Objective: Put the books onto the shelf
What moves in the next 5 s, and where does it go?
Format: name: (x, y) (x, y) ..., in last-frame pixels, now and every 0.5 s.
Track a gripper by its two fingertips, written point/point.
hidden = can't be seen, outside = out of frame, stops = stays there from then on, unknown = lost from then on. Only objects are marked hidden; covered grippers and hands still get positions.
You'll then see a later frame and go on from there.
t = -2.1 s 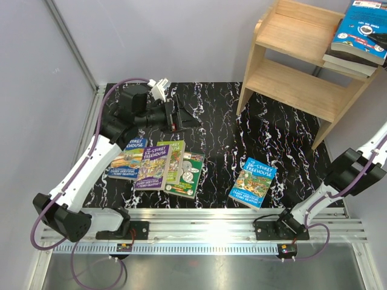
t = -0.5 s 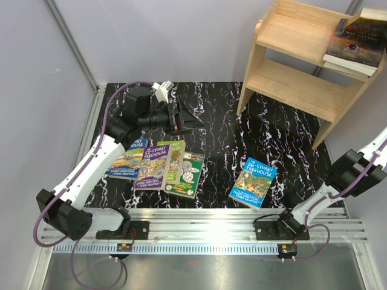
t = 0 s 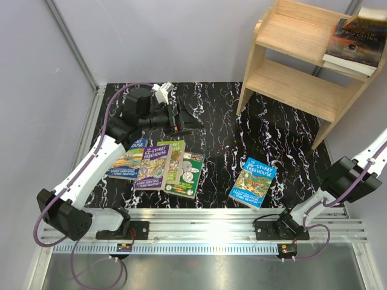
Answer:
blue book with barcode cover: (369, 16) (365, 41) stops
light blue 26-Storey Treehouse book: (253, 183) (253, 183) (253, 183) (253, 183) (253, 183) (253, 183) (253, 183) (253, 183) (253, 183) (249, 182) (248, 175)
robot's left gripper: (191, 132)/(203, 126) (191, 131)/(202, 126) (190, 133)/(201, 127) (189, 132)/(200, 126) (190, 132)/(200, 126) (190, 133)/(200, 127) (189, 134)/(200, 128) (198, 157)/(212, 155) (217, 179)/(233, 179) (233, 182)/(248, 180) (223, 181)/(237, 177)
robot's right gripper: outside (380, 36)/(358, 56) (378, 38)/(356, 59) (384, 40)/(367, 64) (371, 52)/(363, 75) (346, 43)/(338, 64) (316, 81)/(317, 105) (272, 160)/(278, 181) (265, 176)/(274, 196) (250, 180)/(259, 192) (254, 172)/(257, 175)

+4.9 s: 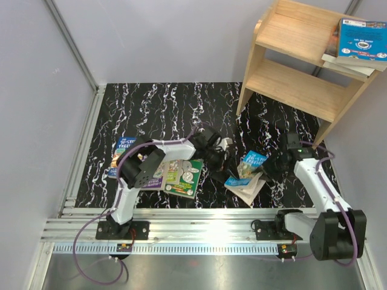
light blue 26-Storey Treehouse book: (249, 176) (246, 165) (243, 153) (241, 142) (242, 136) (245, 123) (256, 100) (270, 86) (277, 80) (275, 76) (277, 80)
robot's left gripper: (225, 181)/(239, 178) (225, 157)/(234, 149) (234, 148)/(235, 147) (235, 138)/(236, 136) (236, 127)/(236, 125) (236, 125)/(238, 122) (199, 136)/(213, 131) (194, 146)/(209, 141) (194, 146)/(208, 142) (196, 146)/(210, 142) (198, 146)/(211, 140)
robot's right gripper: (254, 173)/(257, 177) (248, 157)/(249, 161) (243, 149)/(245, 156) (241, 142)/(246, 159) (246, 134)/(247, 142) (249, 138)/(249, 139) (266, 93)/(267, 96) (270, 95)/(270, 98) (276, 86)/(276, 89) (276, 68)/(275, 86) (281, 81)/(283, 98)

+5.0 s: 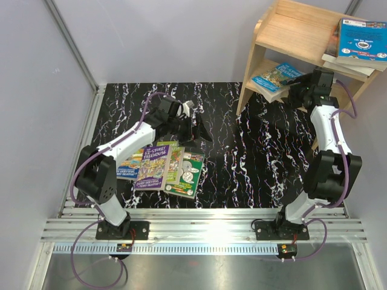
blue book with barcode cover: (363, 42) (363, 42) (361, 38) (360, 36) (359, 36) (358, 34) (356, 32) (355, 33) stops
light blue 26-Storey Treehouse book: (278, 80) (279, 81) (278, 75) (277, 73) (275, 76) (270, 73) (267, 71) stops
purple 52-Storey Treehouse book: (153, 167) (153, 167) (153, 167) (153, 167) (153, 167) (153, 167) (151, 168) (143, 169) (135, 170) (133, 172) (133, 173)
dark blue 91-Storey Treehouse book: (128, 158) (128, 158) (128, 158) (128, 158) (128, 158) (128, 158) (126, 158) (119, 158) (113, 158) stops
dark Tale of Two Cities book: (354, 45) (354, 45) (352, 42) (350, 40) (350, 39) (349, 37) (347, 36) (346, 37) stops
wooden shelf: (311, 69) (311, 69) (309, 66) (308, 65) stops
robot's left gripper: (198, 146)/(211, 140) (198, 145)/(212, 140) (198, 146)/(212, 141) (198, 147)/(211, 142) (198, 147)/(211, 142) (198, 146)/(212, 141) (198, 147)/(212, 141) (195, 148)/(209, 143) (152, 153)/(172, 154) (134, 147)/(155, 148) (135, 167)/(155, 171)
robot's right gripper: (281, 83)/(283, 98) (283, 92)/(284, 98) (281, 83)/(283, 89) (279, 86)/(279, 86) (282, 92)/(282, 92) (281, 86)/(281, 86) (272, 80)/(275, 85) (272, 88)/(284, 102) (252, 126)/(267, 138) (255, 133)/(271, 146) (256, 138)/(271, 151)

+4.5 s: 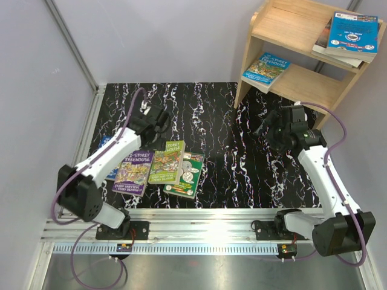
lime green 65-Storey Treehouse book: (167, 163) (167, 163) (167, 163) (168, 162) (169, 161) (170, 161) (175, 161) (181, 162) (190, 160) (213, 139) (242, 111)
dark green book with coin pictures: (184, 175) (185, 175) (185, 175) (187, 174) (189, 174) (190, 174) (199, 174) (207, 174) stops
robot's left gripper: (135, 147)/(156, 148) (135, 165)/(155, 169) (135, 169)/(155, 171) (135, 172)/(152, 169) (137, 170)/(144, 168) (147, 168)/(158, 169) (159, 168)/(170, 170) (166, 172)/(176, 172) (169, 163)/(182, 162) (168, 154)/(181, 152) (167, 161)/(180, 158)
robot's right gripper: (255, 133)/(271, 145) (256, 138)/(271, 151) (259, 144)/(274, 157) (257, 142)/(274, 154) (256, 140)/(272, 152) (237, 132)/(250, 143) (192, 143)/(204, 152) (189, 153)/(189, 154) (196, 156)/(196, 157) (250, 115)/(250, 115) (284, 89)/(284, 90)

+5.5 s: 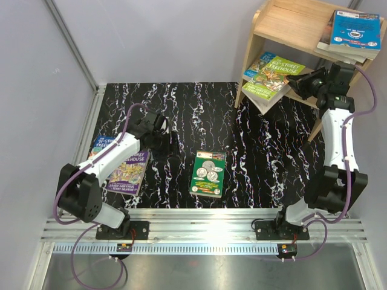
lime green 65-Storey Treehouse book: (273, 82) (275, 76) (276, 71) (270, 68) (265, 67) (265, 75) (266, 75) (266, 72) (267, 70) stops
robot's right gripper: (288, 80)/(288, 80) (288, 85)/(288, 85) (292, 71)/(292, 72) (288, 59)/(288, 66) (279, 54)/(279, 63) (283, 73)/(286, 88) (287, 86)/(288, 90) (254, 101)/(254, 101) (255, 89)/(255, 89) (256, 85)/(256, 85) (247, 88)/(255, 102)

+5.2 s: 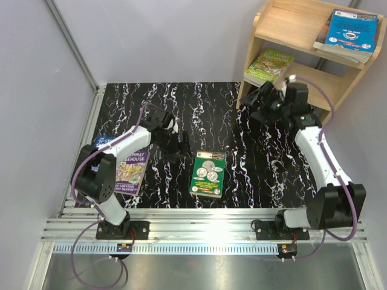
dark green book with coin pictures: (208, 174) (210, 174) (216, 173) (222, 170) (221, 169) (220, 169) (223, 165) (225, 120) (223, 122) (222, 128) (221, 130)
robot's left gripper: (177, 162)/(192, 158) (192, 175)/(208, 171) (199, 181)/(212, 173) (200, 169)/(212, 162) (210, 141)/(217, 140) (216, 160)/(220, 160) (221, 153)/(224, 151) (216, 111)/(217, 105) (216, 110)/(214, 103) (216, 117)/(217, 112) (214, 116)/(217, 111)
robot's right gripper: (240, 101)/(251, 114) (221, 165)/(234, 177) (217, 174)/(220, 176) (227, 168)/(230, 170) (225, 167)/(227, 169) (224, 167)/(226, 169) (227, 154)/(246, 162) (231, 149)/(243, 162) (227, 127)/(235, 140) (242, 131)/(244, 134) (233, 139)/(235, 141)

